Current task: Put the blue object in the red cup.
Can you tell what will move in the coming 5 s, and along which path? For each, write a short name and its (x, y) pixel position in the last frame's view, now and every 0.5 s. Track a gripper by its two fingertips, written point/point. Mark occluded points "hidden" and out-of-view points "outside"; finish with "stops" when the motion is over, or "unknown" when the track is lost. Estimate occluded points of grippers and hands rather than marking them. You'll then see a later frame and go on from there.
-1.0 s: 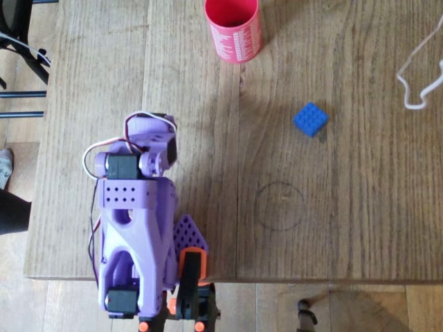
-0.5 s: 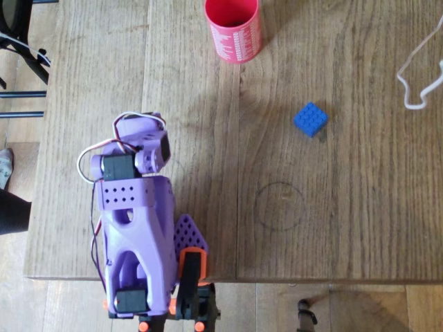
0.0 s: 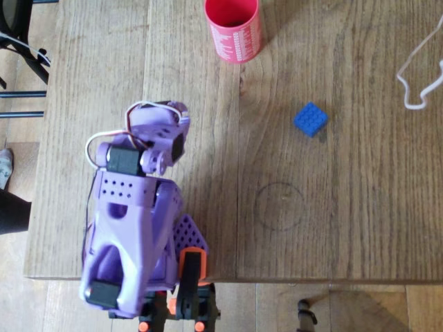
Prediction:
purple gripper: (181, 123)/(183, 118) (262, 111)/(264, 107) (296, 101)/(304, 93) (287, 104)/(306, 85) (294, 113)/(314, 93) (296, 127)/(318, 104) (301, 130)/(321, 110) outside outside outside outside

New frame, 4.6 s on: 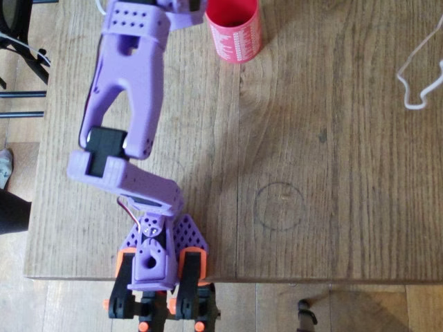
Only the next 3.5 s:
purple gripper: outside outside outside (221, 13)/(226, 2) (196, 15)/(196, 11) (172, 68)/(170, 61) (180, 106)/(179, 100) (186, 136)/(186, 131)

